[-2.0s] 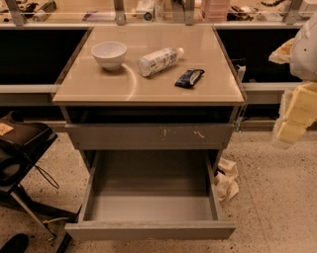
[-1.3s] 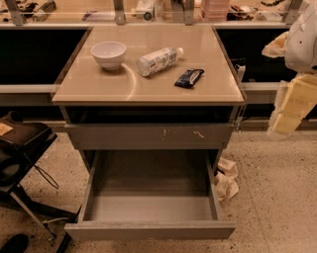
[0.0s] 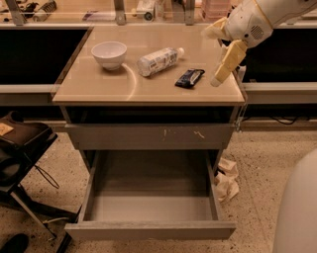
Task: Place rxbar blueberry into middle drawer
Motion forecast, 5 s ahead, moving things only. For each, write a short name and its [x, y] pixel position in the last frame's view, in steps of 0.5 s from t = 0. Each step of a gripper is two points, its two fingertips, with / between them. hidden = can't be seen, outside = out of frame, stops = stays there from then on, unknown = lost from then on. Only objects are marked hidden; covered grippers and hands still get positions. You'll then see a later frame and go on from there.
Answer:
robot gripper with yellow fingers: [214, 84]/[203, 34] [211, 81]/[205, 30] [210, 74]/[214, 25] [204, 72]/[216, 23] [203, 80]/[216, 38] [200, 81]/[216, 40] [191, 83]/[211, 48] [191, 84]/[210, 50] [190, 87]/[207, 54] [189, 90]/[204, 59] [189, 90]/[203, 61]

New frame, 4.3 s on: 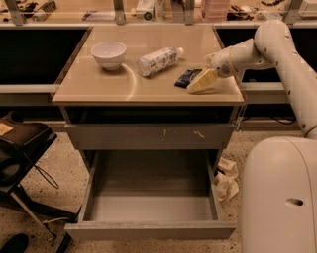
dark blue rxbar snack bar: [190, 78] [190, 78] [190, 78] [190, 78] [189, 78] [192, 76] [202, 71] [228, 40] [224, 67] [214, 95] [205, 124]
robot gripper with yellow fingers: [189, 90]/[205, 58] [189, 90]/[203, 60] [189, 91]/[201, 62] [189, 91]/[199, 64] [188, 90]/[195, 66] [192, 87]/[195, 66] [202, 80]/[205, 61] [225, 53]/[236, 27] [223, 80]/[231, 53] [214, 108]/[219, 81] [204, 136]/[208, 110]

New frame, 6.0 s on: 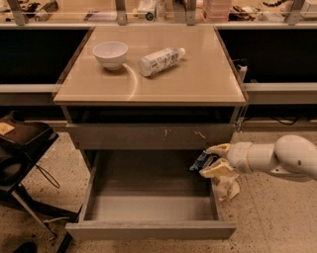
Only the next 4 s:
dark blue rxbar snack bar: [204, 161] [198, 169] [192, 177] [184, 184] [179, 186] [179, 186] [180, 185] [181, 184] [183, 185]
robot gripper with yellow fingers: [201, 173]/[207, 150] [195, 180]/[200, 159] [189, 187]/[193, 167] [181, 193]/[186, 174] [176, 196]/[181, 177] [176, 195]/[181, 177] [176, 193]/[182, 175] [177, 193]/[186, 171] [176, 197]/[192, 166]

